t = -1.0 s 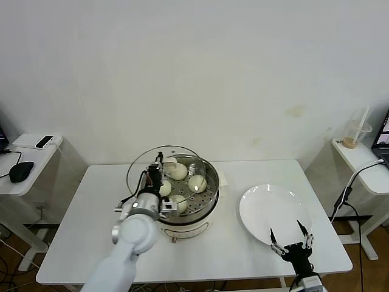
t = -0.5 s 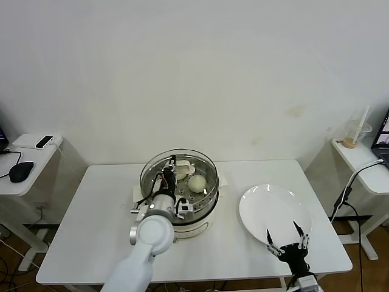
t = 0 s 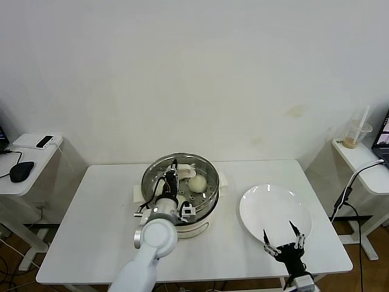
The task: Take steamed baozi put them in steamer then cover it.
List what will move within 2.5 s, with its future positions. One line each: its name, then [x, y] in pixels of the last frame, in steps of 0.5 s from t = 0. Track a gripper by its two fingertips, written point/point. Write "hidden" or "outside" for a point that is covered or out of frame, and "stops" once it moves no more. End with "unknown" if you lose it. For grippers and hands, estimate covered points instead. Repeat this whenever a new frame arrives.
robot's left gripper: [176, 159]/[176, 161] [176, 162]/[177, 163] [176, 160]/[178, 166] [176, 159]/[180, 175] [165, 168]/[174, 186] [122, 189]/[148, 200]

